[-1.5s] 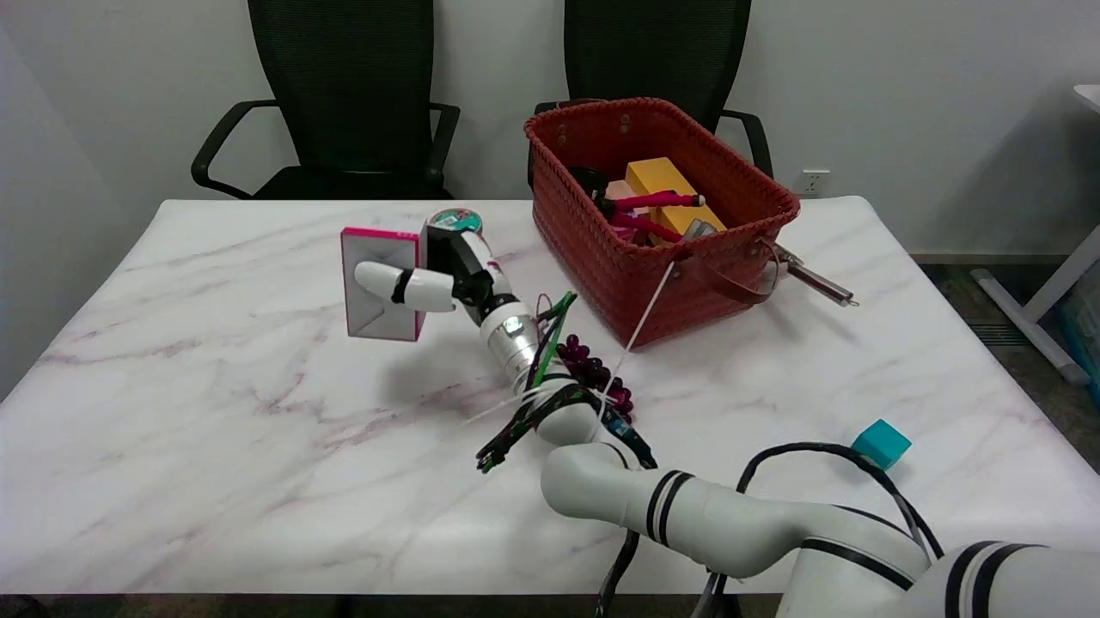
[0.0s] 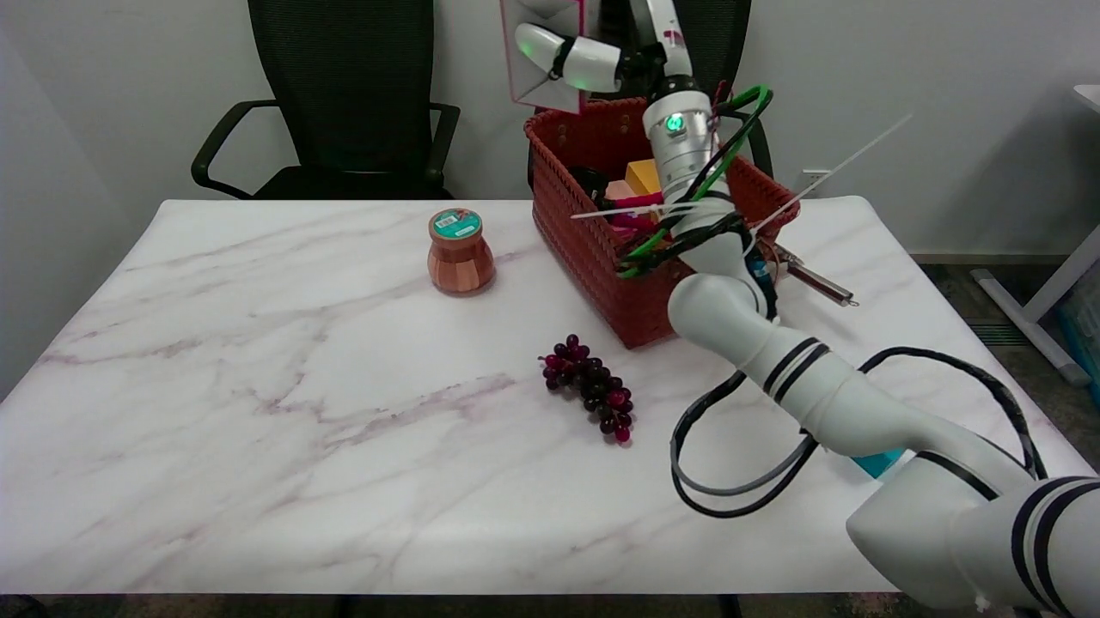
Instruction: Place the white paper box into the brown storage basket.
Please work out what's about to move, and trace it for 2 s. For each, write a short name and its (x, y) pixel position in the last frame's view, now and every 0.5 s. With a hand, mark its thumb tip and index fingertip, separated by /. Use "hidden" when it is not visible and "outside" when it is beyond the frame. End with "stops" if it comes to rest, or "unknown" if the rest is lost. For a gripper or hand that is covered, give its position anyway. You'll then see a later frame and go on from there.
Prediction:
white paper box with pink edges: (548, 46) (619, 77) (641, 124) (610, 146) (608, 146)
white robot hand: (517, 33)/(589, 5) (589, 77)/(650, 26) (610, 124)/(658, 76) (583, 148)/(636, 22) (612, 84)/(658, 0)

